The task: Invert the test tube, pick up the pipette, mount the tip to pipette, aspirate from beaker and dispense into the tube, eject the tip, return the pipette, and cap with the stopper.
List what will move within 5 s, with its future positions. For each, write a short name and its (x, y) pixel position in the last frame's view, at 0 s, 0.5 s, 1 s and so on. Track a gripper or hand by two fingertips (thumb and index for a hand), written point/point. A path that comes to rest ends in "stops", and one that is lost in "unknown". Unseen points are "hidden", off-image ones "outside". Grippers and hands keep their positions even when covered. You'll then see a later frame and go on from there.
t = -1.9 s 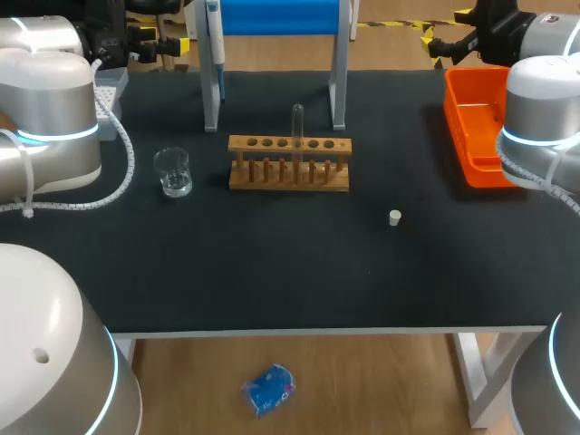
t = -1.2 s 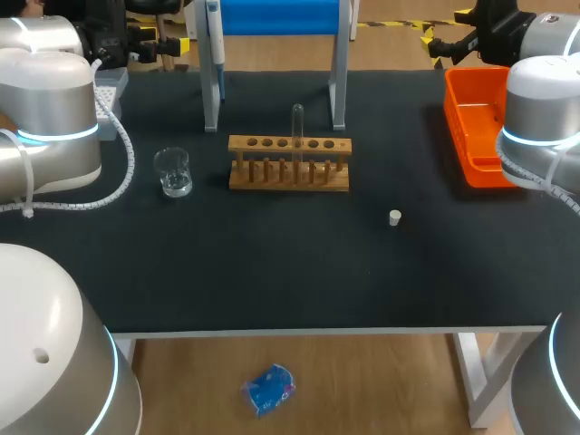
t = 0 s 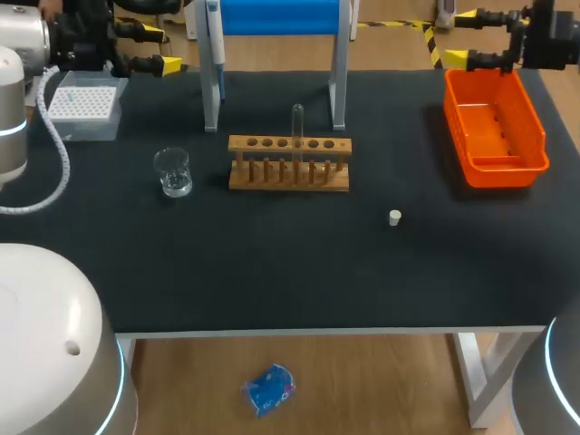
bystander's hand: (41, 11)/(48, 22) (38, 16)/(48, 26) (38, 16)/(47, 31) (46, 23)/(49, 38) (54, 29)/(51, 45) (61, 35)/(54, 52) (67, 20)/(62, 32) (73, 13)/(68, 22) stops
robot's left gripper: (165, 36)/(180, 60) (183, 67)/(194, 101) (187, 78)/(201, 111) (203, 103)/(217, 134) (206, 107)/(221, 138) (212, 110)/(224, 143) stops
robot's right gripper: (442, 54)/(449, 23) (442, 114)/(435, 77) (443, 125)/(434, 88) (401, 158)/(392, 123) (363, 159)/(355, 124) (349, 161)/(342, 128) (320, 150)/(313, 119) (295, 143)/(288, 113) (285, 131)/(283, 124) (286, 129)/(284, 122) (287, 120)/(285, 112)

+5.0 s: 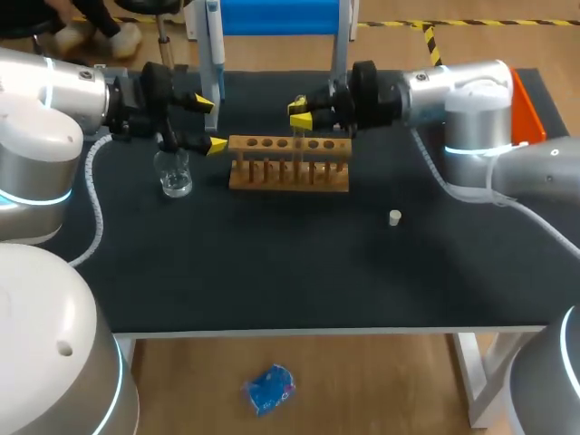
clear glass test tube: (299, 137) (298, 130) (300, 125) (304, 125) (309, 128) (314, 119) (324, 113) (317, 119) (310, 124) (304, 126) (295, 127)
bystander's hand: (74, 13)/(69, 23) (58, 21)/(52, 36) outside outside (53, 2)/(60, 6) (65, 5)/(76, 12) outside outside outside outside outside
robot's left gripper: (214, 109)/(225, 141) (214, 109)/(225, 141) (214, 109)/(225, 141) (224, 86)/(234, 127) (221, 77)/(230, 122) (224, 77)/(227, 129) (231, 84)/(230, 130) (238, 101)/(234, 129) (268, 127)/(260, 146) (281, 122)/(272, 143) (295, 126)/(285, 154)
robot's right gripper: (287, 120)/(285, 112) (286, 112)/(284, 104) (287, 99)/(284, 92) (296, 91)/(293, 88) (299, 88)/(295, 89) (298, 78)/(295, 81) (300, 73)/(298, 80) (298, 80)/(298, 87) (291, 89)/(291, 96) (286, 90)/(286, 97) (277, 91)/(277, 98)

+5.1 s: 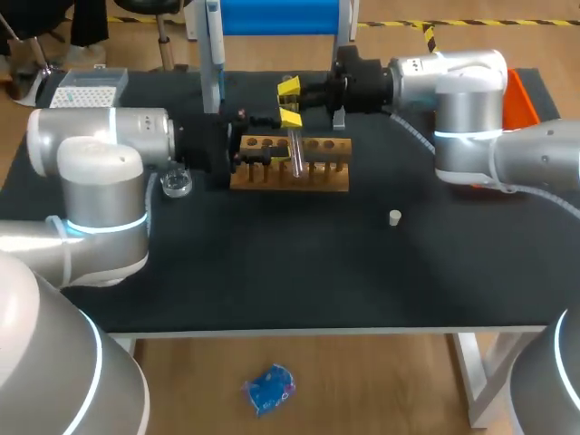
clear glass test tube: (293, 127) (289, 127) (289, 127) (288, 123) (280, 109) (280, 102) (288, 91) (296, 87) (308, 96) (312, 100) (312, 101)
robot's left gripper: (301, 125)/(291, 153) (306, 130)/(300, 147) (304, 137)/(301, 143) (306, 133)/(305, 141) (292, 110)/(290, 119) (291, 98)/(290, 108) (294, 80)/(294, 92) (308, 81)/(310, 93) (323, 83)/(325, 93) stops
robot's right gripper: (275, 91)/(275, 98) (272, 92)/(271, 99) (271, 92)/(271, 99) (275, 83)/(275, 101) (302, 71)/(302, 81) (305, 84)/(309, 69) (336, 110)/(334, 76) (352, 125)/(347, 92) (361, 134)/(358, 98) (370, 147)/(366, 113) (368, 157)/(363, 124)

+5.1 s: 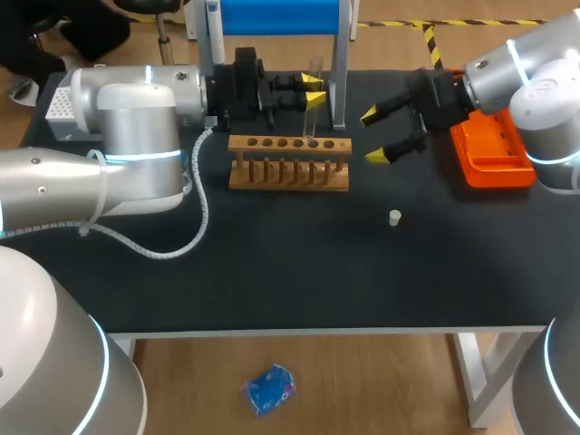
clear glass test tube: (312, 101) (310, 99) (308, 100) (301, 103) (300, 104) (299, 105) (298, 111) (297, 117) (296, 122) (297, 125) (298, 129)
bystander's hand: outside outside outside (25, 7)/(35, 14) (54, 1)/(65, 6) outside outside outside outside outside (112, 5)/(123, 7)
robot's left gripper: (323, 85)/(325, 93) (321, 84)/(323, 92) (319, 85)/(321, 93) (311, 89)/(313, 96) (309, 90)/(311, 98) (309, 91)/(311, 98) (309, 96)/(311, 103) (308, 104)/(310, 110) (306, 108)/(308, 115) (307, 112)/(309, 119) (308, 116)/(310, 123)
robot's right gripper: (365, 159)/(359, 126) (354, 160)/(348, 128) stops

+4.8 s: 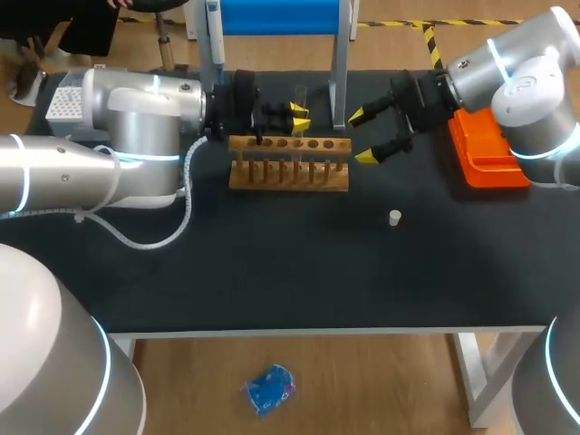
robot's left gripper: (308, 114)/(310, 121) (307, 117)/(309, 124) (306, 121)/(308, 128) (297, 106)/(303, 129) (264, 90)/(276, 119) (226, 78)/(246, 107) (217, 80)/(238, 110) (164, 89)/(192, 113) (160, 91)/(188, 115) (124, 91)/(154, 111) (110, 92)/(140, 110)
robot's right gripper: (354, 160)/(348, 128) (354, 160)/(348, 128) (354, 160)/(348, 128) (354, 160)/(348, 128) (354, 160)/(348, 128) (354, 160)/(348, 128) (354, 160)/(348, 127) (358, 181)/(353, 146) (360, 187)/(357, 150) (372, 195)/(364, 158) (377, 217)/(369, 178)

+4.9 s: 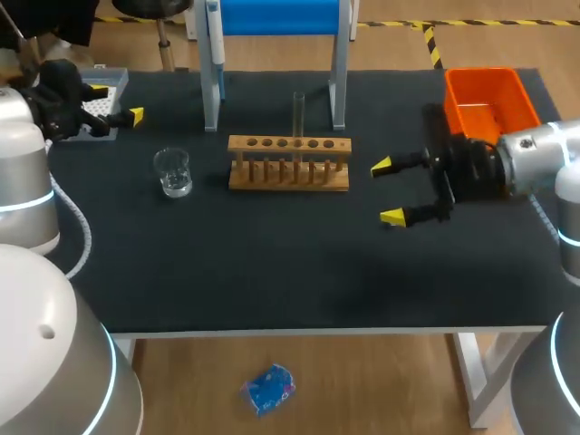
robot's left gripper: (110, 92)/(140, 110) (104, 94)/(135, 111) (87, 96)/(119, 110) (77, 96)/(110, 110) (56, 92)/(88, 105) (53, 87)/(84, 100) (39, 87)/(71, 101) (46, 86)/(75, 100) (56, 85)/(79, 96) (63, 86)/(80, 95) (63, 88)/(75, 95)
robot's right gripper: (377, 216)/(368, 176) (370, 226)/(360, 188) (366, 238)/(356, 198) stops

